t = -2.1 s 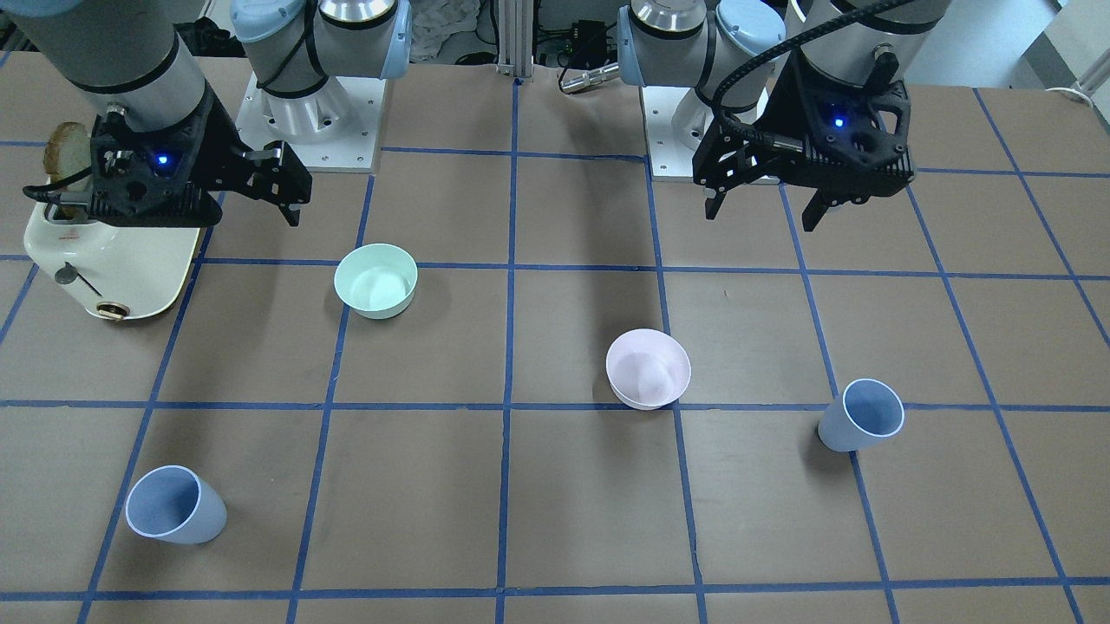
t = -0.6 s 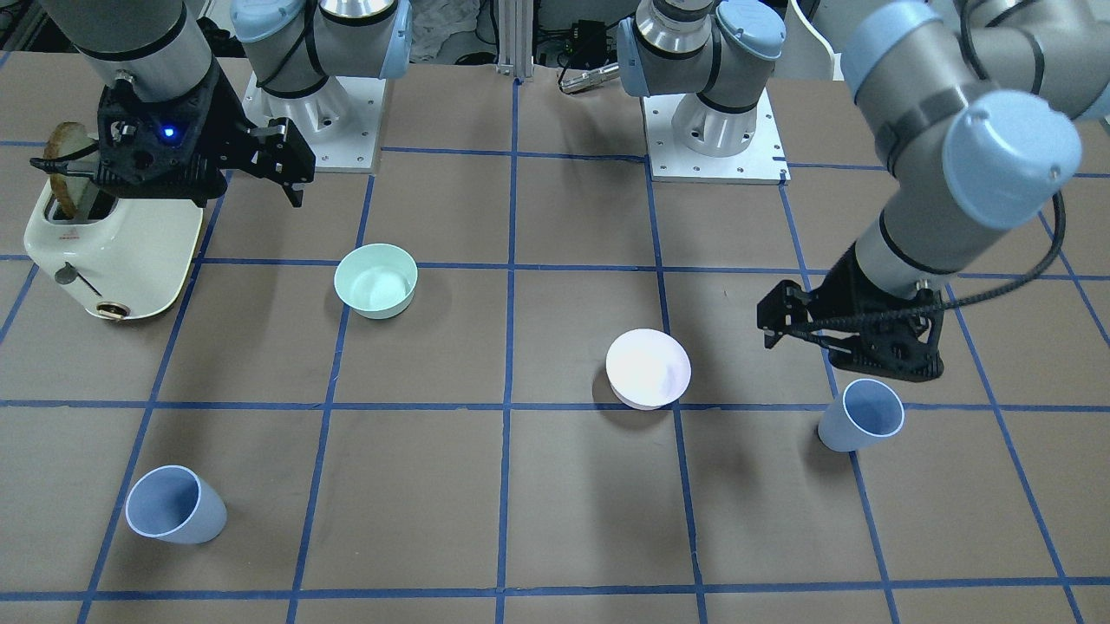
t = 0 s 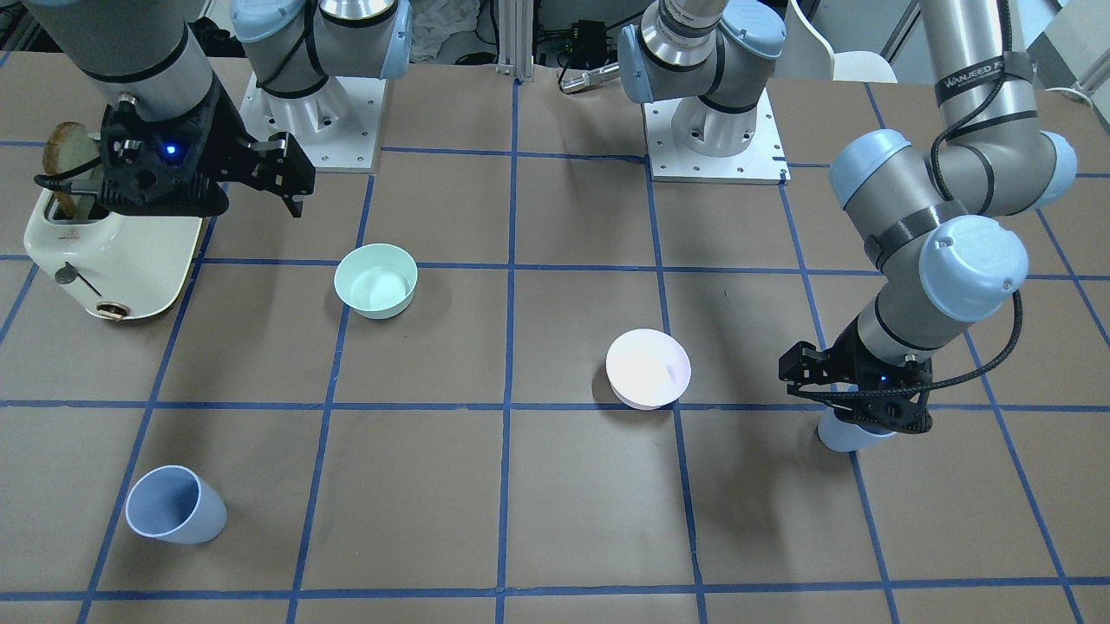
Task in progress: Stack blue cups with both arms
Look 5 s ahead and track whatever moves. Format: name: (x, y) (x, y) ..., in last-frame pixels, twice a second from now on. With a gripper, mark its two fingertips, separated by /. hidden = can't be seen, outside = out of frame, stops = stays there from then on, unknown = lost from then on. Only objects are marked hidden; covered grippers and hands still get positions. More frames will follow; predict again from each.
blue cup: (860, 416) (868, 422) (875, 427) (864, 432) (777, 430) (649, 407) (521, 384) (492, 384) stops
blue cup: (175, 504) (175, 504) (175, 504) (175, 504) (175, 504) (177, 504) (178, 504) (183, 495) (201, 438) (232, 366) (370, 303)
robot's left gripper: (859, 400)/(791, 388) (850, 406)/(799, 398) (835, 409)/(832, 409) (853, 424)/(850, 424) (753, 421)/(750, 421) (556, 377)/(553, 378) (479, 376)/(476, 377) (480, 380)/(465, 383) (517, 372)/(450, 381) (641, 347)/(556, 356) (759, 281)/(673, 277)
robot's right gripper: (296, 213)/(210, 213) (247, 282)/(160, 282) (169, 409)/(77, 414) (145, 514)/(55, 522) (166, 508)/(85, 515) (182, 495)/(105, 502) (180, 502)/(145, 508) (162, 502)/(158, 503) (161, 476)/(157, 477) (201, 378)/(197, 378) (337, 311)/(333, 311)

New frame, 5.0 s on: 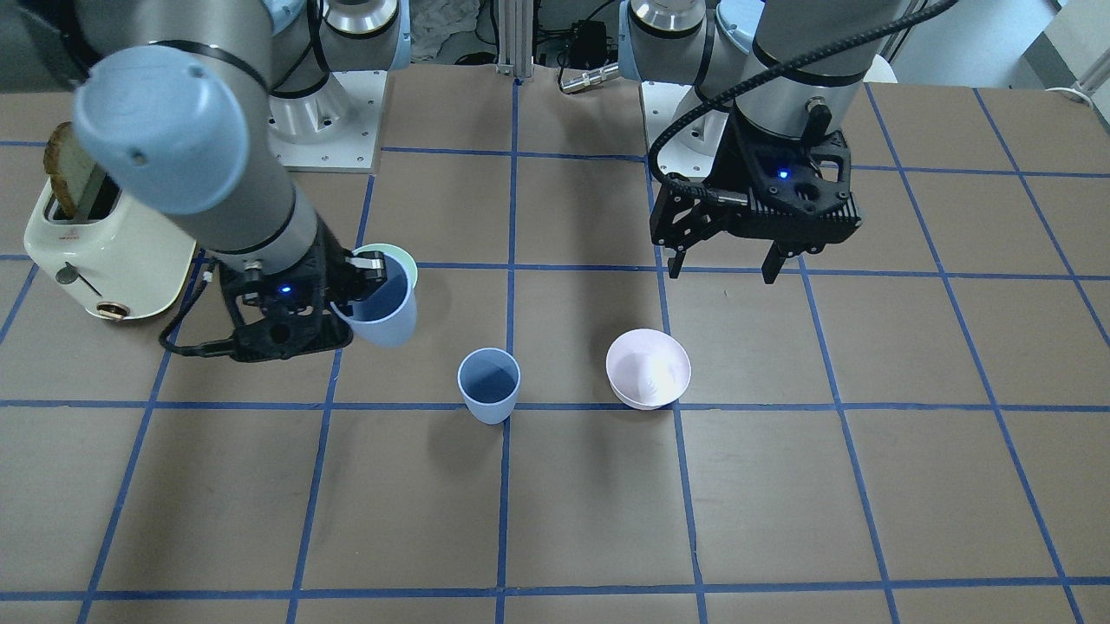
blue cup: (376, 300) (445, 322) (464, 332) (477, 341) (486, 351) (488, 363) stops
robot's left gripper: (759, 280)/(674, 276) (767, 253)/(684, 250) (776, 240)/(693, 237) stops
robot's right gripper: (342, 309)/(338, 310) (415, 325)/(411, 326) (441, 339)/(437, 339) (452, 347)/(449, 347) (456, 357)/(452, 357) (469, 370)/(441, 374) (469, 357)/(392, 364) (418, 310)/(332, 315) (354, 274)/(266, 281) (339, 241)/(253, 247) (309, 234)/(222, 235)

